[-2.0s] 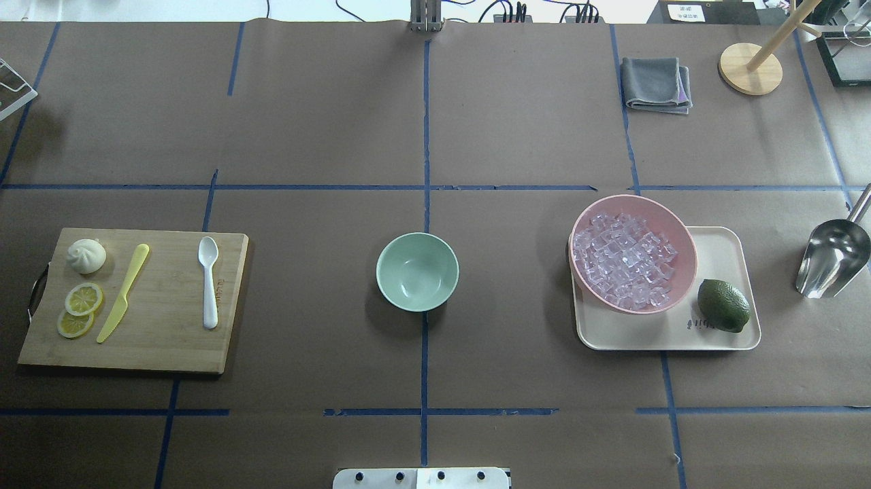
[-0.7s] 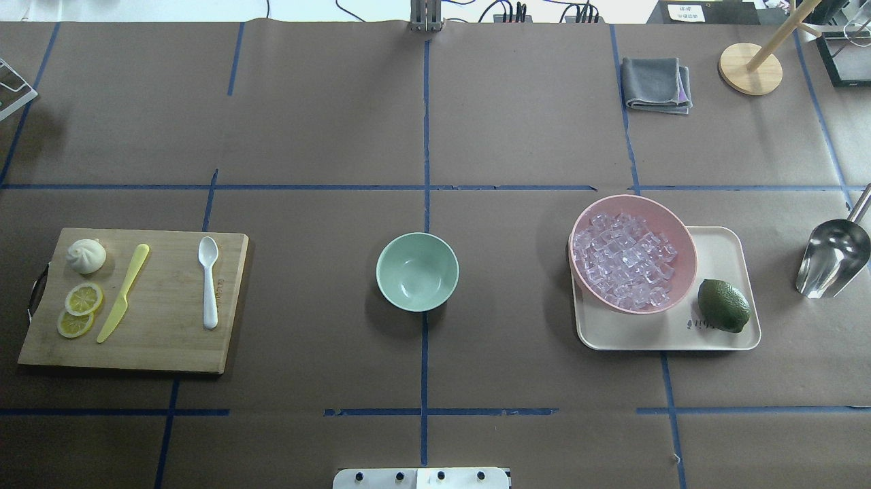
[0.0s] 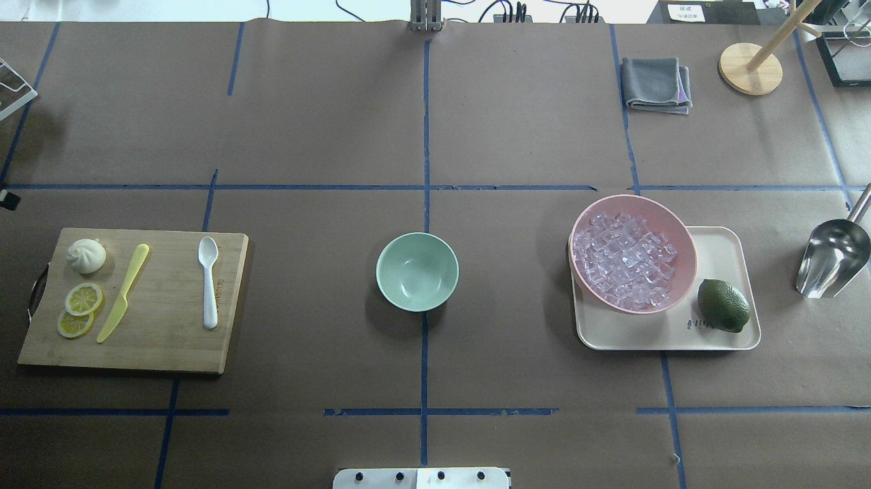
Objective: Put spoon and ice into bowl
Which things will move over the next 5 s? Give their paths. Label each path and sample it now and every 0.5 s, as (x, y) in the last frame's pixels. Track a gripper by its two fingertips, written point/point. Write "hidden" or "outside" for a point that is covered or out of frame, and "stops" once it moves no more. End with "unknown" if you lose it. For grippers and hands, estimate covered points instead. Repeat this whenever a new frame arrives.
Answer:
white plastic spoon: (210, 281) (210, 281) (210, 281) (210, 281) (210, 281) (210, 281) (208, 282) (212, 278) (239, 261) (325, 270) (378, 281)
robot's left gripper: outside/(13, 204) (65, 237)/(121, 238) (156, 277)/(210, 277) (181, 279)/(233, 279) (186, 280)/(231, 279) (189, 282)/(227, 281) (195, 283)/(222, 282) (208, 281)/(217, 281) (235, 264)/(243, 265) (321, 269)/(329, 272) (388, 277)/(396, 280)

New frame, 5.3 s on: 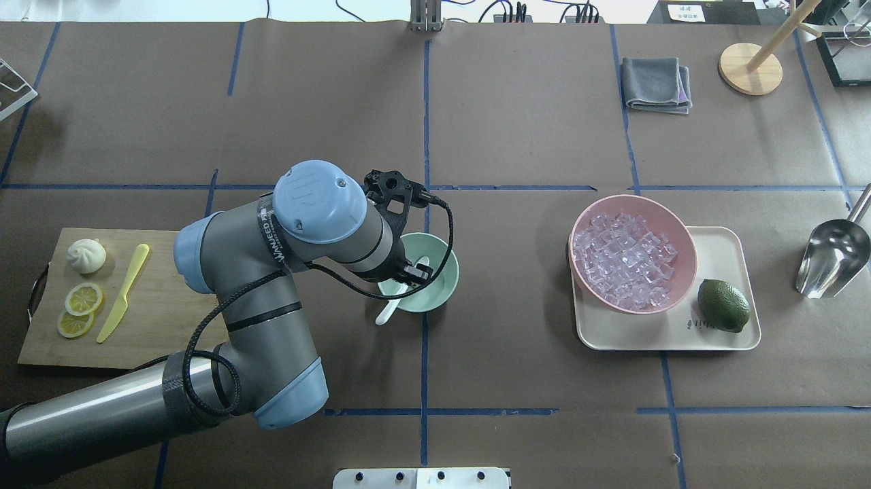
robot's left gripper: (393, 273)/(410, 280) (368, 261)/(417, 279) (287, 222)/(336, 247) (134, 166)/(185, 187) outside outside outside stops
robot's right gripper: outside outside outside outside outside (817, 174)/(863, 156) (708, 183)/(760, 169) (631, 214)/(679, 196) (609, 248)/(649, 225) (616, 261)/(649, 241) (618, 266)/(642, 251)

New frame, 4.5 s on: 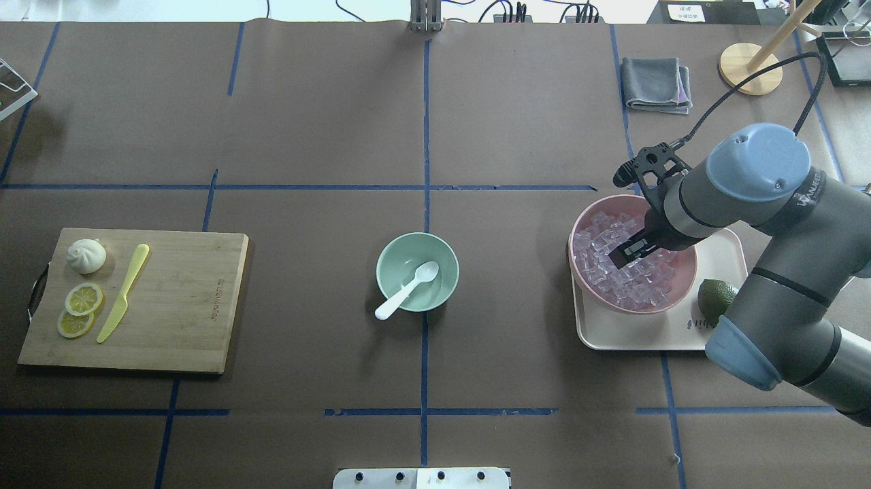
clear ice cube: (622, 265) (622, 265) (608, 257) (592, 248) (516, 260) hidden hidden hidden (425, 287) stops
robot's right gripper: (616, 261)/(649, 240) (617, 266)/(643, 250) (621, 265)/(631, 258) (595, 254)/(608, 253) (510, 256)/(523, 260) (429, 269)/(441, 275) (414, 277)/(427, 283) (396, 253)/(440, 274) (432, 175)/(484, 195) (575, 102)/(629, 111) (763, 102)/(816, 99)

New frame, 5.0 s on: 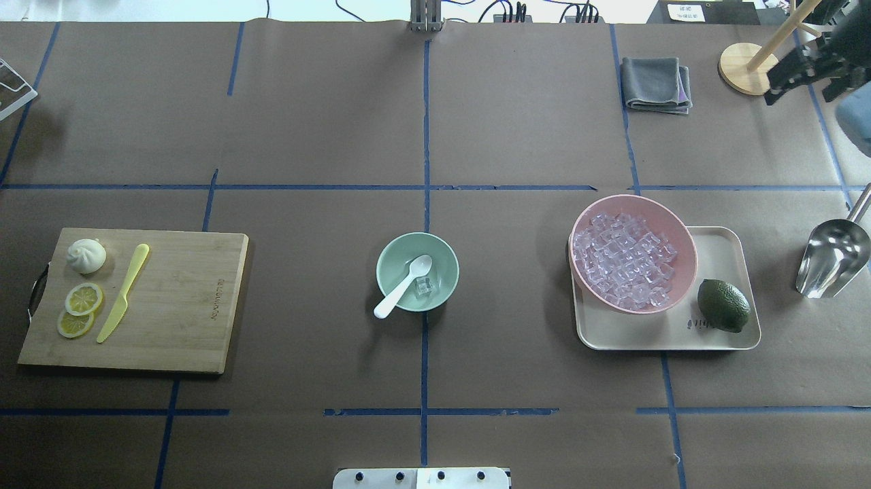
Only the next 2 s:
robot's right gripper: (771, 104)/(825, 101) outside outside stops

